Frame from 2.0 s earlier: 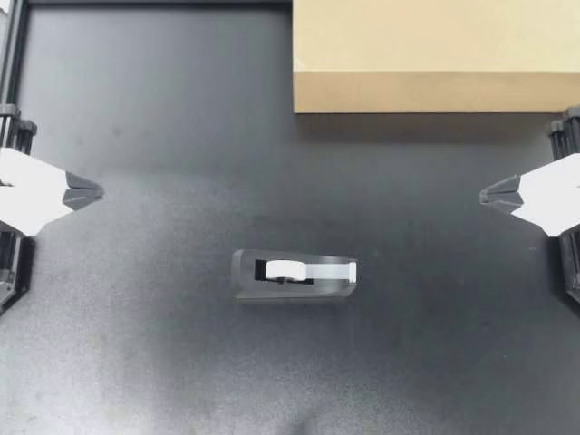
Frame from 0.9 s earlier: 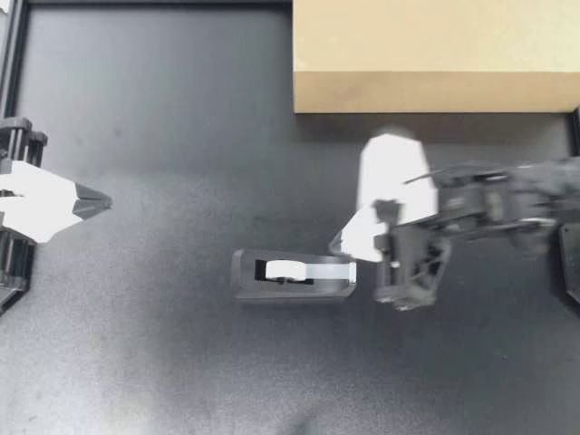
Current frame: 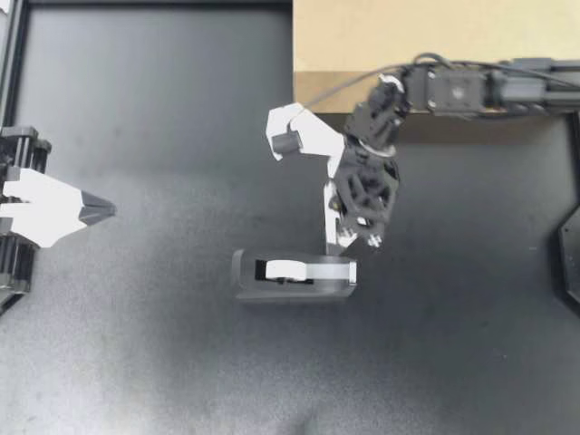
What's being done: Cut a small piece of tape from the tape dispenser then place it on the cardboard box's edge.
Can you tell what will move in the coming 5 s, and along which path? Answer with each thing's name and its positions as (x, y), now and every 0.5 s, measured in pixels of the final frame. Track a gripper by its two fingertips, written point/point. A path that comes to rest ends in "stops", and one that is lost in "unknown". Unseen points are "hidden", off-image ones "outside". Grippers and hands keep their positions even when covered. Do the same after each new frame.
small piece of translucent tape: (331, 271) (331, 271) (331, 271) (331, 271) (331, 269) (357, 274) (367, 272) (375, 270) (377, 267) (355, 221) (319, 201)
robot's left gripper: (101, 209)/(101, 209) (107, 212)/(107, 212) (108, 213)/(108, 213) (108, 213)/(108, 213) (108, 213)/(108, 213) (108, 213)/(108, 213) (108, 213)/(108, 213) (108, 213)/(108, 213) (108, 213)/(108, 213) (145, 212)/(145, 212) (185, 190)/(185, 220)
robot's right gripper: (331, 247)/(331, 247) (327, 258)/(327, 238) (328, 275)/(328, 256) (328, 274)/(329, 265) (326, 268)/(326, 265) (349, 272)/(349, 270) (364, 272)/(364, 270) (371, 271)/(371, 269) (373, 267)/(373, 265) (352, 213)/(352, 211) (320, 200)/(320, 198)

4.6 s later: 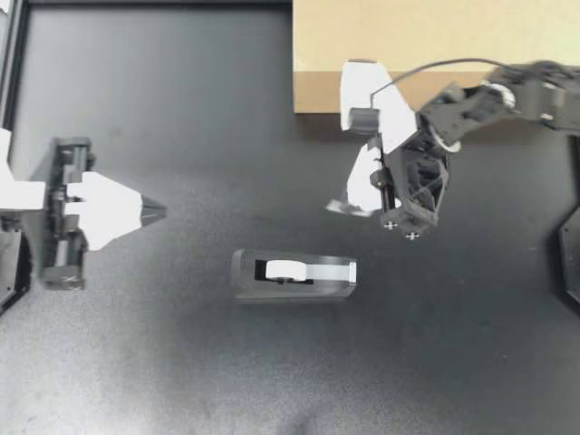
small piece of translucent tape: (349, 209) (311, 199) (286, 194) (281, 198) (279, 200) (281, 199) (283, 198) (287, 128) (295, 59) stops
robot's left gripper: (155, 211)/(155, 211) (193, 184)/(193, 226) (239, 184)/(242, 226) (253, 183)/(256, 225) (254, 196)/(255, 208) (254, 201)/(254, 202) (255, 200)/(255, 201) (262, 125)/(263, 126) (274, 60)/(274, 60) stops
robot's right gripper: (344, 202)/(344, 199) (313, 196)/(312, 193) (282, 193)/(282, 190) (277, 198)/(276, 195) (278, 199)/(277, 196) (278, 201)/(277, 194) (282, 217)/(278, 177) (327, 128)/(335, 90) (334, 75)/(341, 57) (328, 62)/(328, 61) (313, 60)/(313, 60)

